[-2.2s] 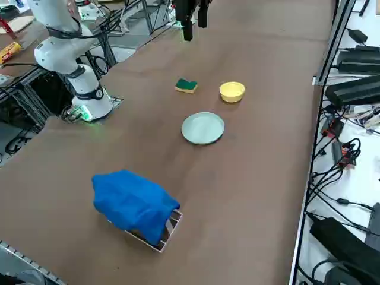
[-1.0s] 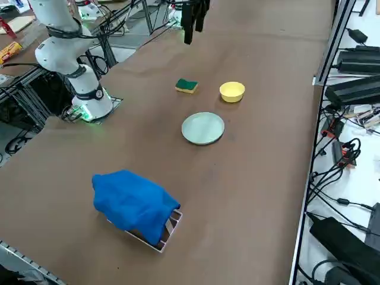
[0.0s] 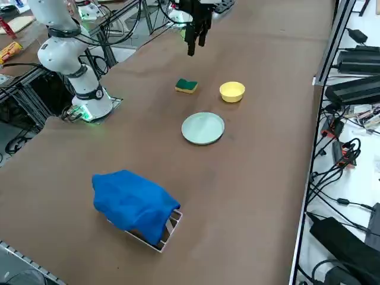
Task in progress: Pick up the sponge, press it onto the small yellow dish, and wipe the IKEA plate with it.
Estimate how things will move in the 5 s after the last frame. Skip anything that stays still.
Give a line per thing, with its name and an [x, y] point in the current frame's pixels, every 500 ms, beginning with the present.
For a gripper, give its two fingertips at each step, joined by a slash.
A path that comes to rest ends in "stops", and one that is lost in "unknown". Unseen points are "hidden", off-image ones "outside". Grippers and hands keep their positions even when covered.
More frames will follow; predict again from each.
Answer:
gripper: [191, 55]/[201, 46] [193, 59]/[203, 50] [193, 66]/[204, 57] [194, 69]/[205, 60] [195, 71]/[206, 63] [195, 77]/[206, 68] [187, 80]/[197, 72] [184, 82]/[194, 74] [181, 87]/[191, 79] stops

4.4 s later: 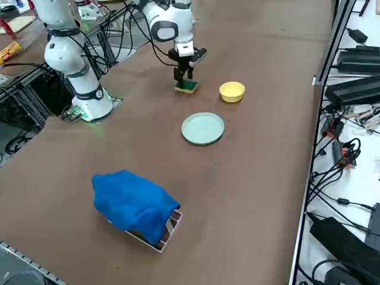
green and yellow sponge: [186, 86] [186, 86] [186, 86] [186, 86] [187, 86] [187, 87] [189, 84] [193, 76] [198, 65] [207, 61] [217, 61]
gripper: [181, 87]/[191, 79] [180, 89]/[190, 80] [180, 89]/[189, 80] [180, 90]/[189, 81] [180, 92]/[189, 83] [182, 92]/[188, 86] [186, 89]/[188, 86] [189, 81]/[191, 78] [195, 70]/[197, 68] [204, 65]/[206, 63] [213, 65]/[215, 63]

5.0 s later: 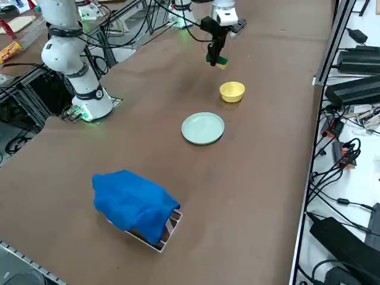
green and yellow sponge: [217, 61] [217, 68] [218, 75] [219, 80] [221, 81] [224, 84] [225, 86] [226, 88] stops
gripper: [213, 65]/[215, 63] [216, 73]/[217, 71] [214, 81]/[215, 78] [215, 83]/[217, 80] [217, 85]/[219, 82] [220, 87]/[222, 85] [221, 90]/[223, 87] [223, 92]/[224, 89] [224, 92]/[225, 90] stops

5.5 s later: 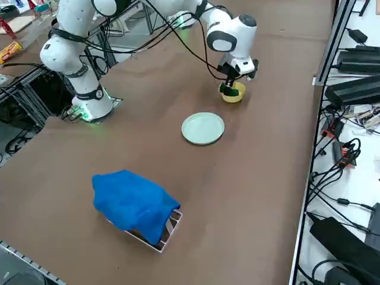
green and yellow sponge: [229, 91] [231, 90] [233, 90] [234, 86] [230, 76] [221, 82] [211, 93] [202, 111] [196, 122] [193, 126] [191, 131]
gripper: [226, 96]/[227, 93] [226, 96]/[227, 93] [230, 94]/[231, 91] [231, 91]/[232, 88] [228, 80]/[229, 77] [220, 79]/[221, 77] [208, 95]/[210, 92] [199, 114]/[201, 111] [192, 125]/[193, 122] [190, 128]/[192, 125] [188, 134]/[189, 131]

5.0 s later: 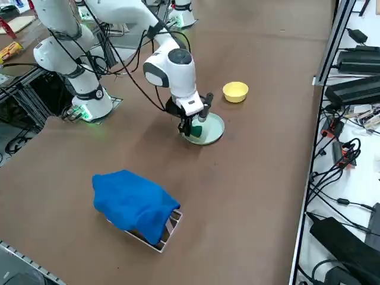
green and yellow sponge: [191, 131] [199, 131] [208, 131] [210, 128] [211, 124] [211, 120] [203, 125] [195, 130] [200, 132] [205, 131] [209, 128]
gripper: [188, 134]/[189, 131] [198, 137]/[199, 133] [207, 136]/[207, 132] [210, 131]/[211, 127] [211, 125]/[212, 122] [208, 123]/[209, 120] [198, 124]/[200, 120] [192, 133]/[193, 130] [195, 137]/[196, 133] [203, 137]/[203, 133] [206, 132]/[207, 129]

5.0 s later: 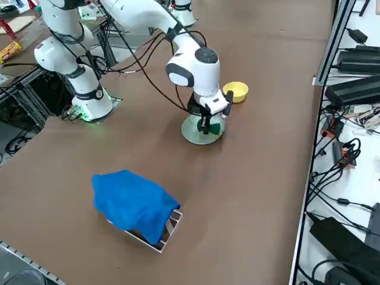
green and yellow sponge: [209, 128] [210, 124] [205, 124] [199, 126] [200, 117] [200, 107] [200, 96] [199, 82] [198, 81] [198, 83] [197, 85]
gripper: [206, 132]/[207, 129] [208, 127]/[209, 124] [202, 126]/[203, 123] [196, 129]/[197, 126] [194, 134]/[195, 131] [199, 120]/[200, 117] [195, 97]/[197, 94] [196, 85]/[198, 83] [197, 82]/[198, 79] [195, 88]/[197, 85] [193, 90]/[196, 86]

